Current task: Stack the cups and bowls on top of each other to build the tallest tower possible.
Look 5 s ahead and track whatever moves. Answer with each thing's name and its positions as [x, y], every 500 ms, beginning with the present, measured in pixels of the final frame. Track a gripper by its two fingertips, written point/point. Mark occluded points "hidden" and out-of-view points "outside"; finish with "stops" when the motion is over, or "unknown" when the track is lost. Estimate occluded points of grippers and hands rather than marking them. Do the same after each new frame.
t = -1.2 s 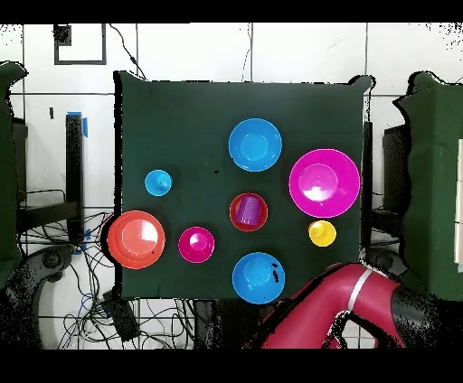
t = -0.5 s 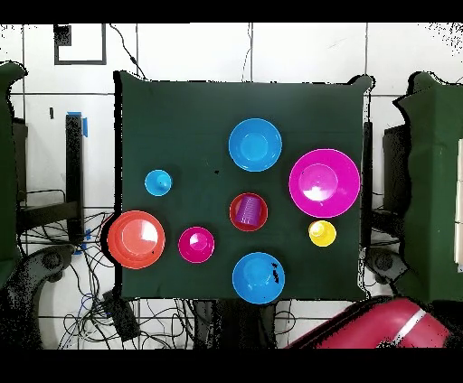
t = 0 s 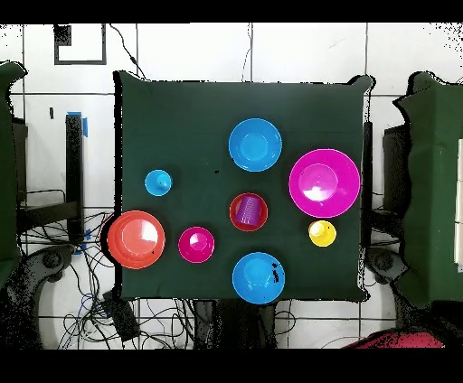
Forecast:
gripper: [318, 365]/[322, 363] [314, 371]/[318, 369] [310, 374]/[314, 371] [306, 379]/[309, 376] [304, 373]/[309, 371] [305, 351]/[311, 348] [308, 332]/[315, 330] [310, 317]/[319, 315] [312, 303]/[321, 302] [321, 295]/[330, 296] [312, 283]/[322, 283]

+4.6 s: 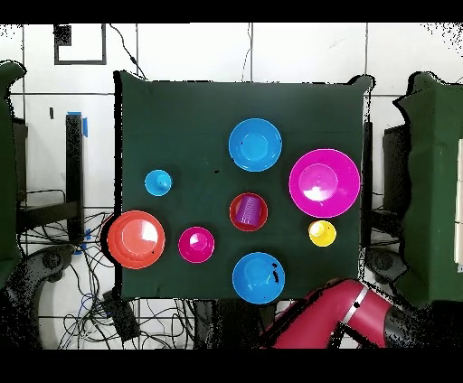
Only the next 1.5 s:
gripper: [321, 295]/[331, 296] [309, 281]/[319, 280] [303, 276]/[313, 277] [304, 276]/[313, 276]

